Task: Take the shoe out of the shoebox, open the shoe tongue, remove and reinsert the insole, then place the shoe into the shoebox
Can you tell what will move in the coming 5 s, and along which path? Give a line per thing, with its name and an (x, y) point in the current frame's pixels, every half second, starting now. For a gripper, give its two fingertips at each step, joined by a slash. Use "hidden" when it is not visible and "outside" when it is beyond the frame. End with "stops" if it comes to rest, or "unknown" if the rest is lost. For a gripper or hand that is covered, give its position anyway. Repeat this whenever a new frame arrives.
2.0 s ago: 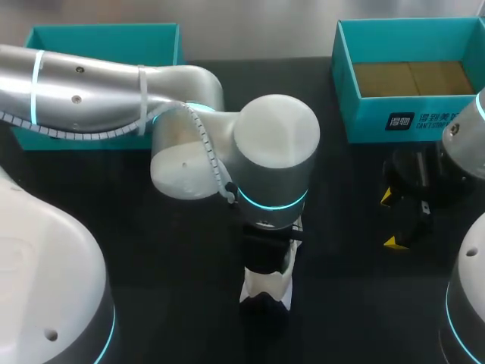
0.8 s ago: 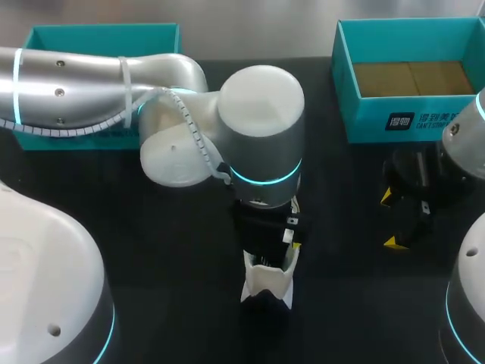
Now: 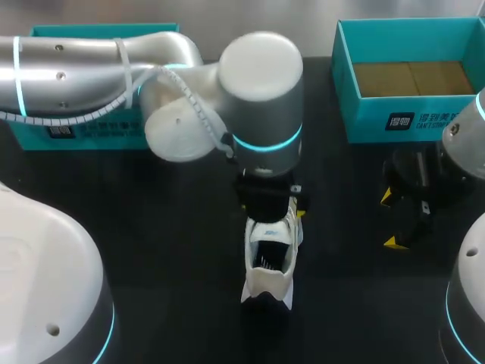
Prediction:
robot's left gripper: (295, 208)/(252, 204) (285, 175)/(259, 173) (278, 188)/(261, 186) (278, 221)/(263, 219) (279, 217)/(264, 215) (283, 233)/(268, 231) (284, 240)/(269, 238) (283, 215)/(255, 217) (282, 209)/(234, 217) (285, 213)/(239, 229) (277, 206)/(245, 238)

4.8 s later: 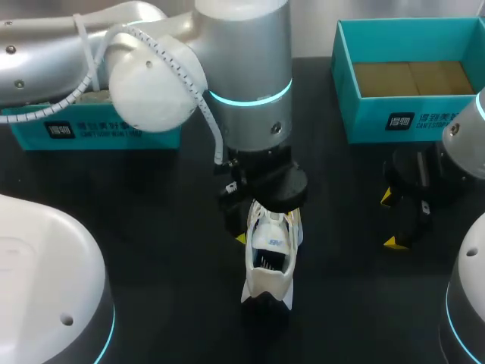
beige sneaker: (273, 244) (273, 244) (273, 244) (273, 244) (273, 244) (273, 244) (276, 244) (284, 239) (270, 220) (250, 191) (228, 158)
robot's left gripper: (282, 209)/(243, 235) (271, 220)/(251, 261) (257, 239)/(251, 284) (265, 257)/(257, 299) (269, 271)/(262, 312) (270, 273)/(263, 314) (270, 286)/(267, 307) (270, 293)/(269, 301) (261, 277)/(260, 285) (238, 253)/(238, 261) (218, 213)/(217, 222)

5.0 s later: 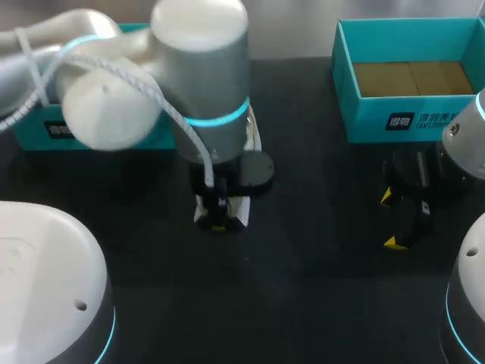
beige sneaker: (228, 158) (209, 116) (202, 105) (148, 57) (128, 36) (102, 14) (56, 2) (51, 2) (52, 1) (55, 1) (61, 4)
robot's left gripper: (218, 213)/(217, 222) (197, 168)/(196, 175) (190, 157)/(189, 165) (131, 101)/(130, 108) (115, 82)/(114, 88) (80, 47)/(79, 53) (38, 15)/(36, 20) (22, 9)/(18, 13) (13, 5)/(6, 9) outside outside

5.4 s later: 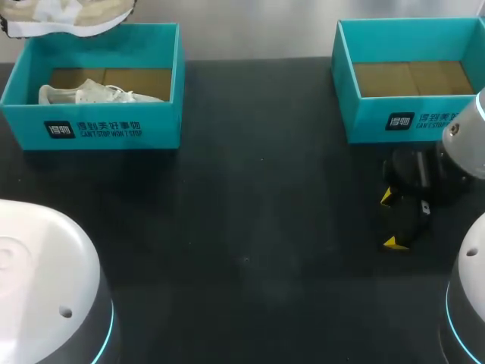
beige sneaker: (67, 8) (69, 10) (84, 19) (91, 30) (94, 40) (100, 47) (105, 52) (109, 57) (112, 62) stops
robot's left gripper: outside (3, 5)/outside (22, 14)/(14, 13) (30, 24)/(22, 23) (33, 34)/(26, 33) (43, 39)/(36, 39) (47, 48)/(40, 48) (55, 55)/(48, 54) (62, 56)/(55, 56) (66, 59)/(60, 59) (60, 55)/(54, 55)

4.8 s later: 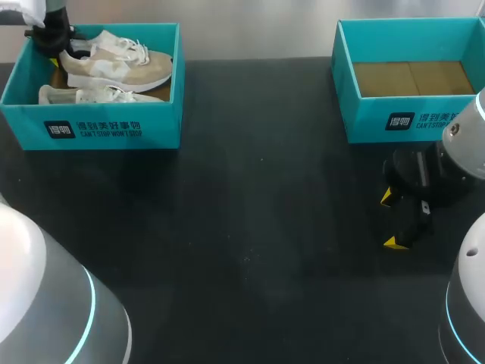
robot's left gripper: (64, 58)/(58, 57) (64, 59)/(58, 58) (62, 62)/(55, 61) (63, 65)/(56, 64) (75, 59)/(44, 58) (74, 46)/(40, 45) (68, 41)/(31, 41) (57, 54)/(19, 54) (54, 56)/(15, 56) (52, 72)/(13, 71) (54, 88)/(17, 89)

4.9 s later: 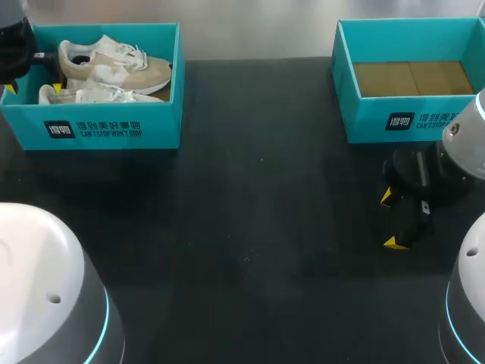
white sneaker with navy logo: (101, 107) (101, 107) (101, 107) (101, 107) (102, 107) (104, 106) (102, 98) (95, 87) (87, 72) (77, 52) (74, 40)
robot's left gripper: (54, 85)/(16, 85) (57, 93)/(22, 94) (61, 97)/(27, 97) (63, 103)/(32, 103) (63, 108)/(38, 108) (51, 110)/(44, 110) (45, 106)/(38, 106) (38, 96)/(31, 96) (26, 75)/(18, 75) (6, 48)/outside outside

